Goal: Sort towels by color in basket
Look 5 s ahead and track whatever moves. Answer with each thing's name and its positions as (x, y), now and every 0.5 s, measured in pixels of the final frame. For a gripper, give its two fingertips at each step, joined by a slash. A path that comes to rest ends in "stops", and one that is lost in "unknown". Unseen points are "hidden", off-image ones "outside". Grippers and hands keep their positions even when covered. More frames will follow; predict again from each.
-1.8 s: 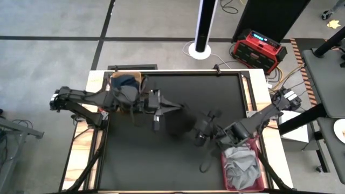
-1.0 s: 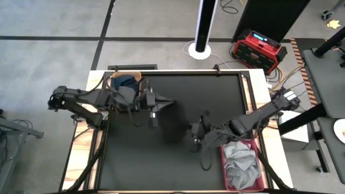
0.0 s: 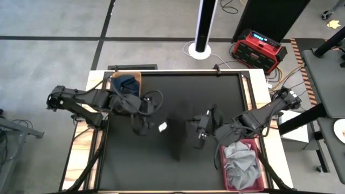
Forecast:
black towel: (176, 135) (177, 135) (178, 135) (179, 134) (180, 133) (179, 134) (175, 141) (165, 143) (169, 132) (169, 135) (168, 141)
left gripper: (153, 120)/(150, 127) (163, 124)/(158, 136) (170, 128)/(164, 142) (174, 129)/(169, 143) (175, 132)/(172, 140) (172, 135)/(172, 137) (166, 134)/(166, 136) (164, 127)/(164, 128) (166, 123)/(166, 125) (168, 125)/(168, 127) (168, 122)/(168, 126)
right gripper: (187, 120)/(187, 121) (187, 119)/(187, 121) (186, 119)/(186, 120) (186, 119)/(186, 120) (186, 117)/(186, 119) (188, 116)/(188, 120) (192, 116)/(191, 128) (198, 111)/(196, 128) (194, 122)/(187, 138) (183, 131)/(178, 143) (175, 138)/(173, 145)

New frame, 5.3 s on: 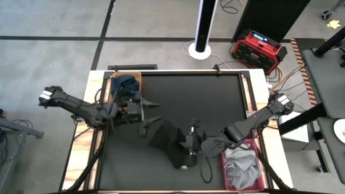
black towel: (169, 144) (180, 130) (179, 135) (178, 137) (178, 139) (178, 141) (176, 137) (175, 137) (176, 135) stops
left gripper: (161, 105)/(162, 117) (166, 120)/(165, 135) (174, 122)/(176, 135) (178, 126)/(178, 138) (177, 137)/(177, 139) (175, 135)/(175, 136) (176, 130)/(176, 131) (174, 128)/(174, 132) (169, 120)/(169, 133) (167, 112)/(169, 128) (174, 122)/(173, 129)
right gripper: (178, 142)/(178, 144) (184, 130)/(183, 132) (182, 129)/(182, 130) (182, 126)/(181, 127) (181, 121)/(180, 124) (191, 117)/(190, 132) (185, 122)/(183, 137) (177, 128)/(175, 139) (178, 132)/(177, 137) (178, 134)/(178, 136) (179, 130)/(177, 139)

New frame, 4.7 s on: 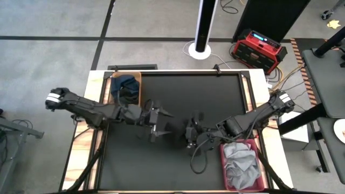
black towel: (176, 134) (175, 133) (154, 117) (133, 101) (127, 96) stops
left gripper: (174, 116)/(172, 132) (174, 125)/(174, 127) (155, 112)/(154, 114) (137, 100)/(135, 101) (130, 94)/(129, 95) (133, 93)/(127, 98) stops
right gripper: (178, 134)/(178, 136) (180, 127)/(177, 140) (185, 124)/(182, 135) (190, 121)/(188, 130) (191, 119)/(189, 128) stops

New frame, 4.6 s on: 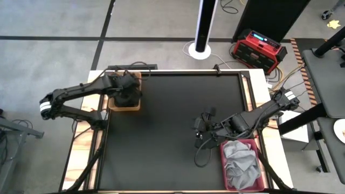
left gripper: (131, 91)/(125, 95) (132, 94)/(127, 98) (133, 97)/(129, 101) (134, 99)/(130, 102) (132, 95)/(127, 99) (131, 91)/(126, 95) (133, 91)/(128, 95) (133, 91)/(128, 96) (133, 93)/(128, 97) (134, 97)/(130, 100) (135, 100)/(132, 103)

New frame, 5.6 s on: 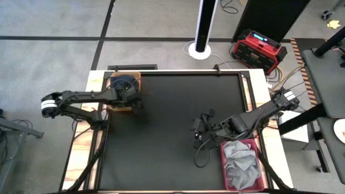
left gripper: (133, 100)/(131, 102) (136, 97)/(134, 100) (144, 107)/(144, 109) (144, 108)/(144, 110) (141, 106)/(141, 108) (139, 104)/(139, 106) stops
right gripper: (191, 120)/(189, 129) (191, 120)/(189, 130) (186, 122)/(184, 132) (192, 119)/(190, 129) (200, 115)/(200, 126) (208, 111)/(210, 122) (215, 105)/(218, 115) (222, 105)/(223, 111) (229, 108)/(227, 112) (236, 111)/(235, 115) (227, 106)/(227, 108)

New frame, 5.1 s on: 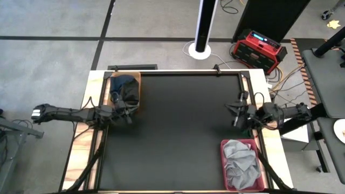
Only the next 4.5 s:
right gripper: (224, 104)/(224, 106) (223, 106)/(223, 107) (222, 108)/(222, 109) stops

